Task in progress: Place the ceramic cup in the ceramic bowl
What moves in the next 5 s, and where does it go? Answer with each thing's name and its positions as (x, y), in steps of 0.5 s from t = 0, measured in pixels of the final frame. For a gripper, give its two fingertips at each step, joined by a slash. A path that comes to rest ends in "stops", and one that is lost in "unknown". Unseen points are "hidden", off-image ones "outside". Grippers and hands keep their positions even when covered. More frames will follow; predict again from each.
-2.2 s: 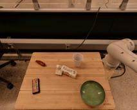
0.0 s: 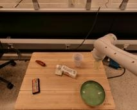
translucent plastic cup: (78, 60) (78, 60) (78, 60) (78, 60) (78, 60) (78, 60) (78, 60) (78, 60) (78, 60) (78, 60) (79, 62)
robot's right gripper: (94, 70)/(90, 56) (92, 69)/(87, 55) (89, 68)/(84, 55) (87, 67)/(82, 55) (86, 67)/(81, 55) (85, 67)/(80, 55) (85, 67)/(79, 55) (84, 68)/(78, 57) (83, 71)/(77, 59) (83, 72)/(77, 63) (80, 69)/(79, 66)

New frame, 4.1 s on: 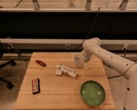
translucent plastic cup: (78, 60) (78, 61) (79, 62) (80, 62) (82, 62) (87, 67) (92, 71) (92, 74) (92, 77) stops
robot's right gripper: (83, 71)/(77, 60) (82, 71)/(77, 64) (80, 68)/(79, 66) (81, 67)/(80, 66) (84, 67)/(83, 66) (90, 72)/(89, 71) (94, 77)/(93, 76) (94, 80)/(94, 79) (94, 82)/(94, 81) (94, 83)/(94, 82) (94, 83)/(94, 82)

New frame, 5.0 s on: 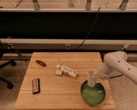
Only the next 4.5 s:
translucent plastic cup: (92, 77) (92, 77) (92, 77) (92, 77) (92, 76) (91, 76) (91, 75) (91, 75) (91, 75) (91, 76)
green ceramic bowl: (93, 92) (93, 91) (93, 90) (92, 89) (92, 88) (92, 87) (92, 86) (92, 85) stops
robot's right gripper: (94, 83)/(94, 82) (94, 83)/(94, 82) (95, 82)/(94, 82) (94, 82)/(94, 81) (94, 82)/(93, 81) (95, 83)/(92, 79) (95, 82)/(92, 78) (96, 83)/(90, 76) (98, 84)/(89, 74) (99, 84)/(88, 72)

